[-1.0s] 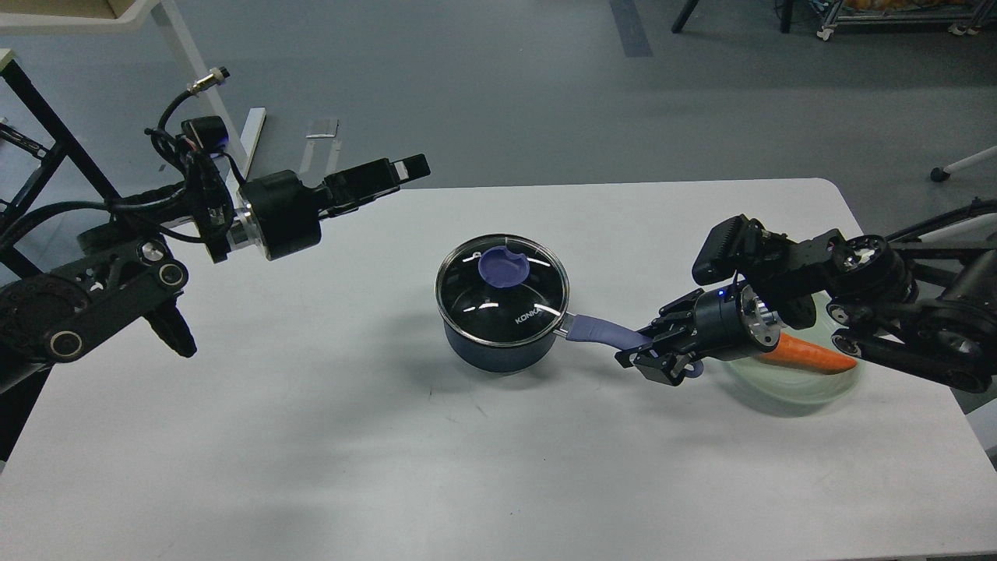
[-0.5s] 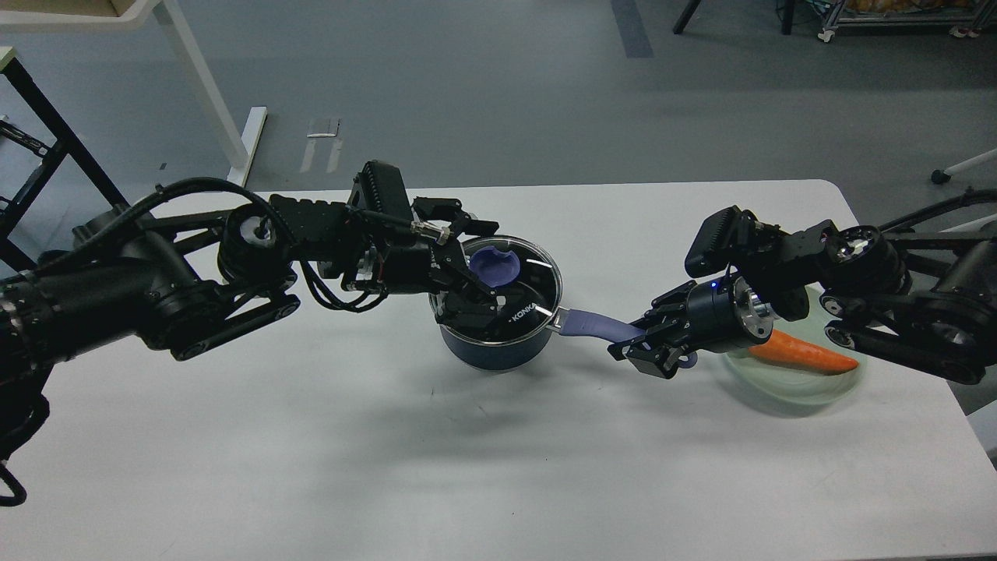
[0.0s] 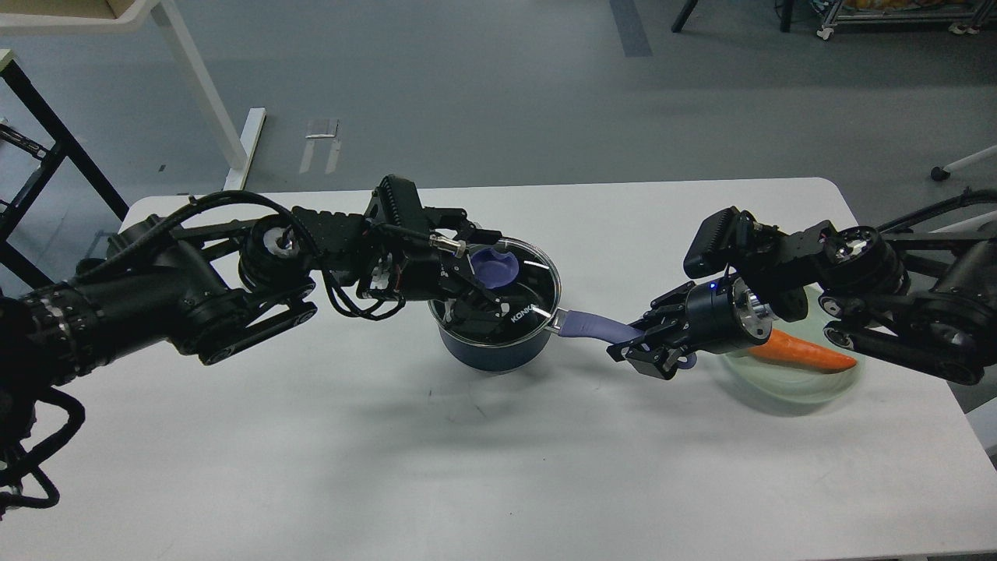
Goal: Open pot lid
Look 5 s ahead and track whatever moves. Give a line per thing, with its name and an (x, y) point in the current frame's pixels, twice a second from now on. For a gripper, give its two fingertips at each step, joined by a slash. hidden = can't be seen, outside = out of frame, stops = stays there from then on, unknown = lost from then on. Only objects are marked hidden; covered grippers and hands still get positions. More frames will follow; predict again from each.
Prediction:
glass pot lid with blue knob: (495, 291) (492, 293) (492, 293) (409, 243) (285, 291) (254, 339) (248, 357) stops
robot's left gripper: (520, 305)/(499, 245) (515, 303)/(499, 263) (515, 288)/(507, 267) (448, 229)/(438, 207) (304, 276)/(290, 257) (268, 328)/(250, 309) (266, 349)/(240, 323) (266, 362)/(231, 326) (259, 285)/(211, 258) (199, 122)/(189, 170) (200, 66)/(227, 131)
robot's right gripper: (613, 354)/(622, 338) (609, 355)/(618, 340) (609, 356)/(618, 341) (609, 356)/(618, 340) (611, 355)/(620, 338) (616, 354)/(626, 337) (614, 356)/(624, 340) (614, 357)/(623, 341) (613, 362)/(630, 332) (619, 262)/(657, 239) (762, 57)/(759, 116)

